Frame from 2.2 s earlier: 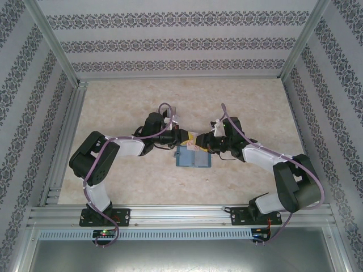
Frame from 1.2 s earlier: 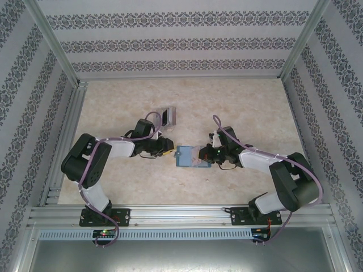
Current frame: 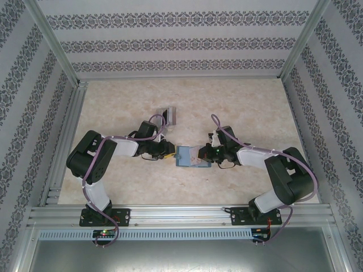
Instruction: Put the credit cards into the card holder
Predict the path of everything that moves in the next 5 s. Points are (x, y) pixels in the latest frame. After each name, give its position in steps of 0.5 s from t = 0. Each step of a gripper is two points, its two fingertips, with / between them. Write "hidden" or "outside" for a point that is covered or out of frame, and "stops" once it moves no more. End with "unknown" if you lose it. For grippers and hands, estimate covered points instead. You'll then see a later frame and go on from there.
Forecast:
pale pink card: (195, 156) (192, 156) (189, 157) (189, 157) (187, 157) (185, 157) (185, 157) (184, 158) (184, 162) stops
teal card holder wallet: (193, 156) (193, 157) (192, 157) (192, 158) (192, 158) (192, 158) (192, 158) (191, 158) (187, 158) (184, 158) (180, 161)
robot's left gripper: (174, 154)/(176, 153) (174, 154)/(176, 153) (174, 154)/(176, 153) (175, 154)/(176, 153) (175, 154)/(176, 154) (175, 154)/(176, 154) (173, 149)/(176, 147) (182, 136)/(186, 134) (181, 145)/(184, 144) (172, 155)/(176, 154) (164, 143)/(168, 143)
robot's right gripper: (198, 156)/(198, 156) (193, 156)/(193, 156) (189, 157)/(193, 158) (198, 156)/(200, 156) (195, 157)/(196, 157) (189, 159)/(190, 159) (192, 156)/(194, 157) (202, 172)/(204, 172) (206, 157)/(208, 158) (188, 149)/(190, 149) (173, 148)/(174, 148)

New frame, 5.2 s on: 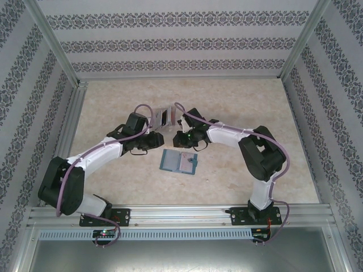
clear card storage box: (165, 118) (169, 118) (176, 118) (184, 117) stops
red card: (173, 116) (177, 115) (184, 115) (191, 115) stops
robot's left gripper: (158, 143)/(163, 142) (145, 130)/(151, 126) (157, 122)/(162, 118) (172, 121)/(177, 117) (171, 118)/(176, 114) (171, 120)/(177, 117) (172, 122)/(178, 118) stops
robot's right gripper: (175, 145)/(177, 145) (184, 140)/(186, 140) (190, 140)/(193, 141) (195, 135)/(199, 136) (191, 114)/(199, 117) (186, 110)/(194, 112) (184, 112)/(193, 113) (184, 112)/(192, 113) (185, 111)/(192, 112) stops

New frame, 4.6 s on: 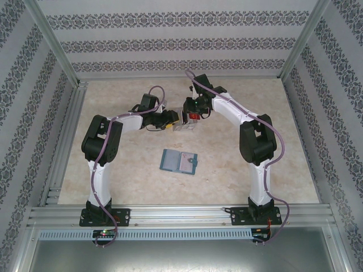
robot's right gripper: (186, 110)/(191, 111) (186, 111)/(191, 112) (183, 112)/(188, 112) (182, 112)/(187, 113) (179, 113)/(185, 113) (178, 112)/(185, 113) (177, 112)/(184, 113) (176, 113)/(182, 114) (185, 109)/(193, 110) (186, 114)/(199, 113) (188, 115)/(200, 113)

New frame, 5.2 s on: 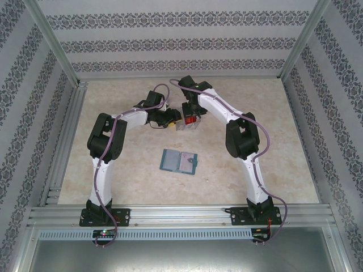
red card: (190, 116) (190, 116) (189, 117) (189, 117) (188, 117) (188, 117) (188, 117) (187, 117) (186, 116) (185, 128) (183, 148)
robot's left gripper: (176, 123)/(181, 120) (176, 123)/(181, 120) (176, 123)/(182, 120) (176, 124)/(182, 120) (176, 124)/(182, 120) (177, 124)/(182, 120) (177, 124)/(182, 121) (177, 124)/(182, 121) (177, 124)/(182, 121) (173, 125)/(179, 122) (161, 139)/(167, 137)
robot's right gripper: (190, 115)/(199, 113) (192, 115)/(202, 113) (192, 115)/(203, 113) (186, 110)/(196, 109) (185, 117)/(195, 116) (186, 116)/(195, 114) (190, 115)/(193, 115) (187, 113)/(190, 113) (186, 115)/(187, 115) (188, 114)/(189, 114) (186, 148)/(186, 148)

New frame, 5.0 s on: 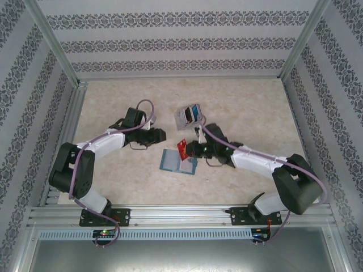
pale pink card: (187, 162) (187, 162) (187, 162) (187, 162) (186, 162) (186, 162) hidden hidden (186, 157) (184, 156) (183, 155)
red card: (183, 150) (183, 162) (181, 163) (180, 160) (178, 158) (174, 157) (173, 157) (173, 158) (173, 157) (171, 154) (170, 154)
robot's left gripper: (160, 141)/(167, 139) (156, 163)/(162, 160) (158, 165)/(164, 163) (159, 165)/(163, 163) (159, 165)/(163, 163) (162, 165)/(163, 164) (162, 165)/(164, 164) (162, 165)/(164, 164) (161, 162)/(162, 162) stops
robot's right gripper: (185, 150)/(186, 150) (184, 164)/(184, 164) (186, 164)/(186, 164) (181, 162)/(181, 162) (180, 159)/(180, 159) (176, 159)/(176, 159) (174, 157)/(175, 158) (174, 159)/(182, 162) (180, 153)/(182, 154) (177, 156)/(179, 156) (173, 151)/(175, 152)

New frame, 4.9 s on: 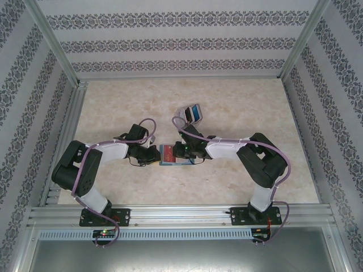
robot's left gripper: (160, 161)/(161, 160) (159, 159)/(160, 158) (157, 157)/(161, 155) (151, 150)/(158, 147) (154, 151)/(160, 147) (150, 151)/(155, 147) (147, 146)/(152, 143) (155, 145)/(159, 142) (169, 146)/(172, 145) (171, 154)/(173, 153) (171, 155)/(173, 154)
robot's right gripper: (174, 153)/(176, 153) (177, 154)/(179, 154) (179, 152)/(182, 152) (178, 151)/(182, 151) (170, 150)/(178, 150) (162, 153)/(173, 152) (174, 156)/(185, 155) (179, 161)/(186, 160) (185, 162)/(193, 162) (183, 159)/(191, 160) (182, 158)/(189, 158)

